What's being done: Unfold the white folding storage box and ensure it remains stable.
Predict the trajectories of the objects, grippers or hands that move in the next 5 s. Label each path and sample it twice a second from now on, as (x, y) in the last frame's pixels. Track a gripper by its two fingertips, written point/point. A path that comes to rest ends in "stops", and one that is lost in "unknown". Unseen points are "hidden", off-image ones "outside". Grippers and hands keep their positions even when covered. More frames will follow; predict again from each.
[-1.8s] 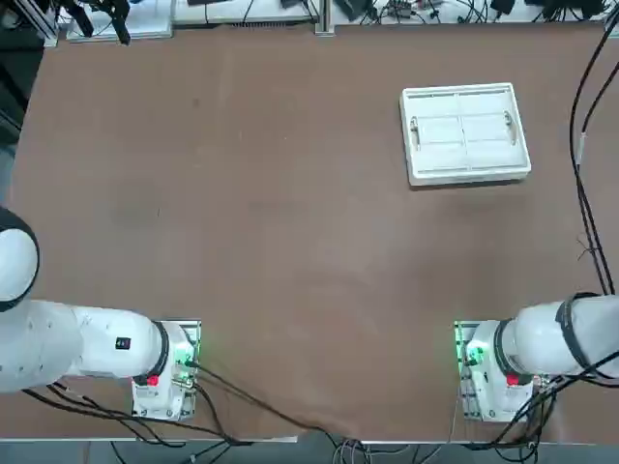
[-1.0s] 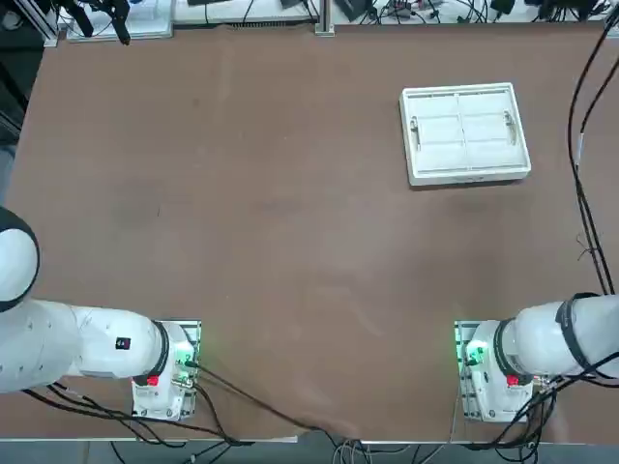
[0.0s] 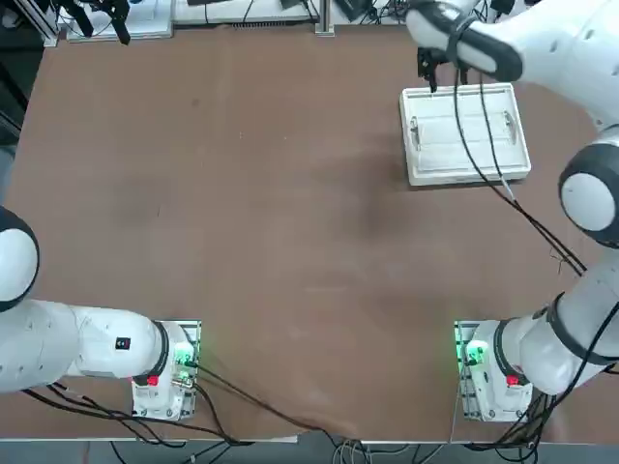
right gripper: (433, 92)/(464, 84) (420, 102)/(448, 93) (406, 112)/(432, 102) (403, 121)/(425, 112) (402, 126)/(421, 120) (404, 129)/(418, 124) (405, 130)/(416, 127) stops

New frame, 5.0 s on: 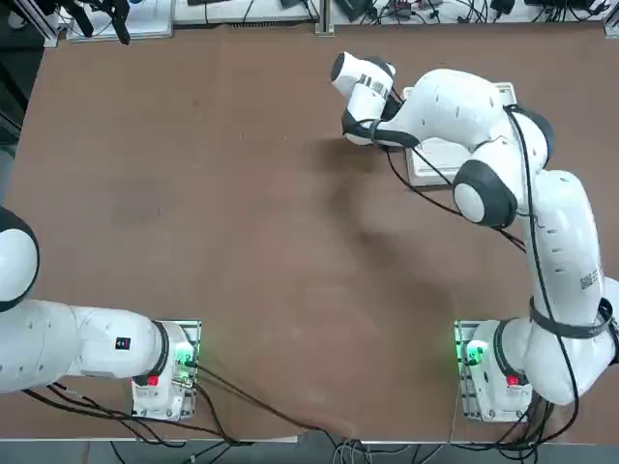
white folding storage box: (466, 134) (473, 126) (477, 121) (481, 116) (484, 112) stops
right gripper: (408, 130)/(414, 129) (414, 116)/(420, 114) (418, 109)/(424, 107) (422, 102)/(427, 100) (425, 95)/(430, 93) (426, 92)/(431, 90) (426, 89)/(431, 87) (425, 89)/(431, 87) (421, 91)/(437, 85) (427, 73)/(447, 67) (434, 55)/(457, 49)

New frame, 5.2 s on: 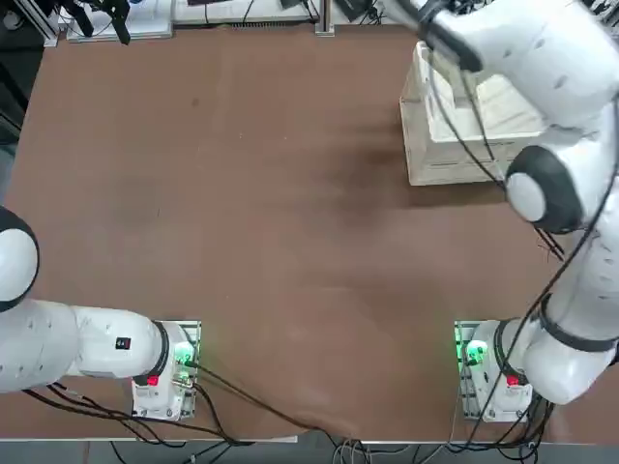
right gripper: (437, 46)/(461, 41) (470, 73)/(467, 54) (452, 106)/(458, 85) (439, 108)/(441, 87) (439, 115)/(440, 95) (452, 127)/(456, 109) (475, 130)/(489, 119) (503, 130)/(526, 126) (512, 114)/(524, 103) (516, 93)/(509, 70) (525, 55)/(548, 55)

